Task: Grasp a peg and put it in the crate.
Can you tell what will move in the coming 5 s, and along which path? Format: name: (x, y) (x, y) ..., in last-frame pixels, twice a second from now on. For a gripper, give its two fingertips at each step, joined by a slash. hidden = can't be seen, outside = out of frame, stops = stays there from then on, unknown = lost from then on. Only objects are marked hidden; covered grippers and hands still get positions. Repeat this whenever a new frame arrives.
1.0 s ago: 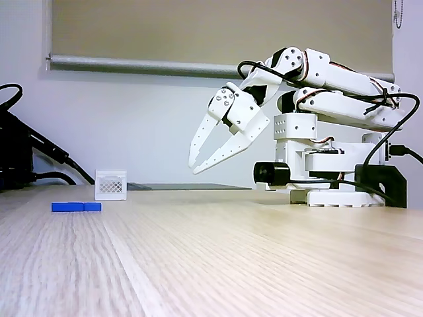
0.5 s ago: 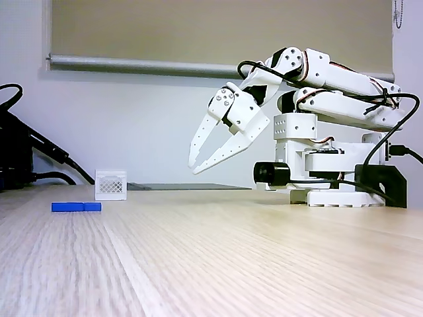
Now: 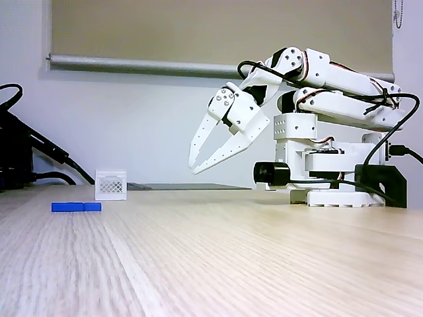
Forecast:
blue peg: (77, 207) (77, 207) (77, 207) (77, 207) (77, 207) (77, 206) (78, 206) (72, 191) (87, 146) (101, 137) (110, 156)
gripper: (191, 169)/(191, 169) (192, 171)/(192, 171) (191, 164)/(191, 164) (120, 152)/(120, 152) (86, 184)/(85, 183) (79, 206)/(76, 205) (78, 210)/(76, 209) (76, 196)/(75, 196) (82, 136)/(80, 135) (106, 138)/(104, 136) (111, 159)/(108, 157)

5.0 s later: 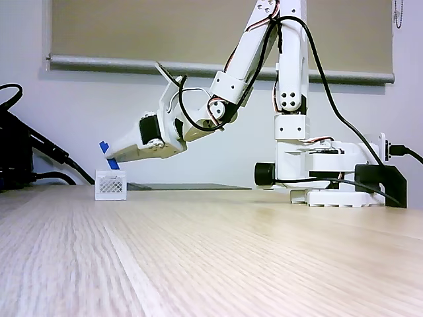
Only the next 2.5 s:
blue peg: (110, 156) (106, 175) (106, 179) stops
gripper: (111, 159)/(108, 157) (110, 160)/(101, 156) (110, 167)/(110, 167) (132, 129)/(132, 129) (176, 147)/(176, 147) (182, 161)/(182, 161)

